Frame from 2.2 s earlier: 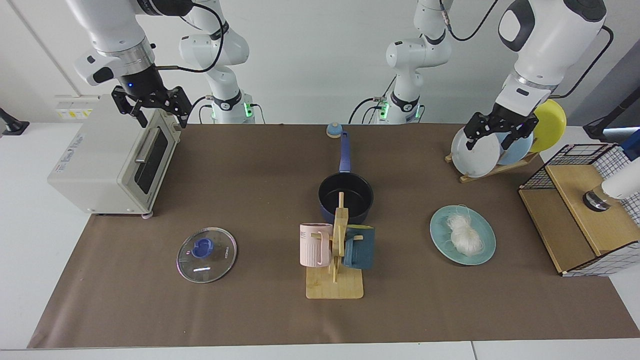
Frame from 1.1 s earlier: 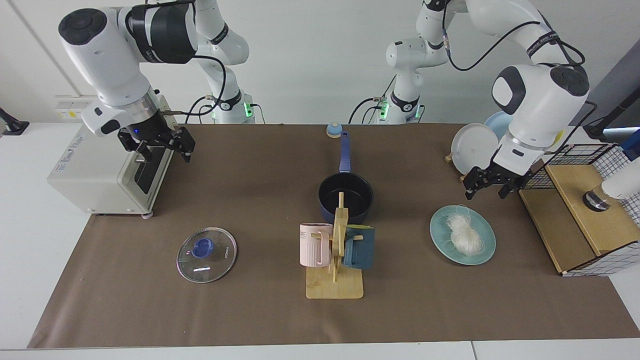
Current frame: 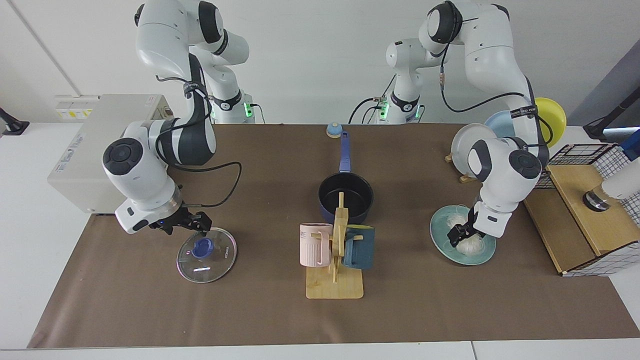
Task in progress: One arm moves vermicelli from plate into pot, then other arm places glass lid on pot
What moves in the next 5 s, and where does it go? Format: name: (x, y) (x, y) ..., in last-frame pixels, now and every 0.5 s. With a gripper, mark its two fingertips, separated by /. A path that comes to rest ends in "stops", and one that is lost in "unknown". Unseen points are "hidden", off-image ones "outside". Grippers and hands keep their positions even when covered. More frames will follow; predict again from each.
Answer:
white vermicelli bundle: (464, 235) (465, 235) (463, 222) (414, 193) (357, 190) (353, 198) (352, 204) stops
glass lid with blue knob: (207, 254) (207, 254) (207, 254) (207, 254) (207, 254) (207, 250) (202, 228) (203, 197) (234, 181) (281, 170) (323, 165)
robot's left gripper: (454, 245)/(478, 237) (454, 247)/(471, 242) (455, 235)/(468, 231) (401, 201)/(415, 197) (346, 190)/(359, 188) (340, 199)/(353, 197) (338, 207)/(351, 205) (346, 200)/(373, 195) (403, 184)/(434, 177) (472, 166)/(505, 164) (481, 161)/(514, 161)
robot's right gripper: (173, 233)/(205, 234) (183, 246)/(214, 247) (190, 257)/(219, 257) (192, 255)/(221, 256) (196, 255)/(218, 255) (202, 254)/(219, 253) (197, 230)/(214, 228) (194, 196)/(211, 194) (220, 183)/(236, 181) (275, 169)/(291, 169) (318, 161)/(334, 163)

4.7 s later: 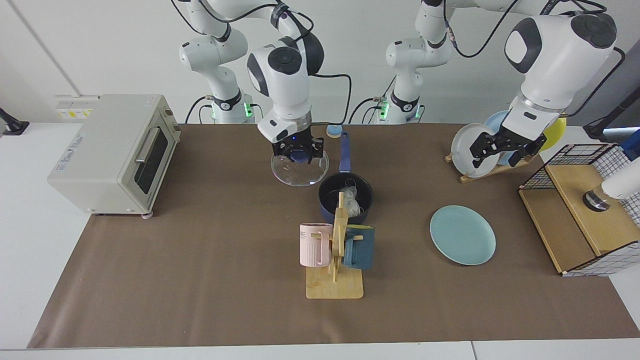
glass lid with blue knob: (300, 164) (333, 169) (341, 182) (348, 189) stops
robot's right gripper: (294, 163)/(309, 164) (328, 167)/(343, 170) (338, 185)/(353, 187) (340, 189)/(355, 192) (346, 190)/(361, 192) (343, 193)/(358, 196) (343, 193)/(357, 196) (340, 193)/(354, 197) (338, 192)/(351, 195) (339, 191)/(352, 194) (330, 187)/(357, 194)

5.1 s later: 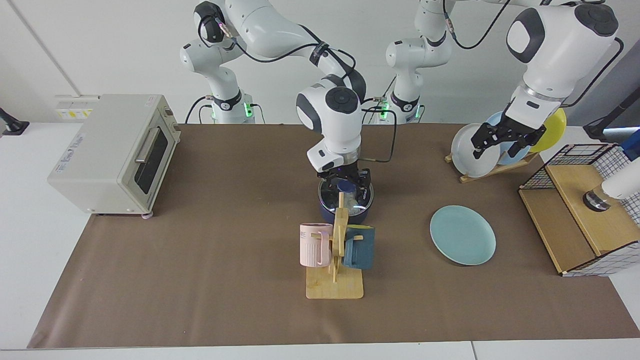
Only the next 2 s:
robot's right gripper: (330, 185)/(358, 192) (319, 171)/(351, 173) (242, 187)/(275, 187) (173, 191)/(208, 190) (157, 170)/(195, 169)

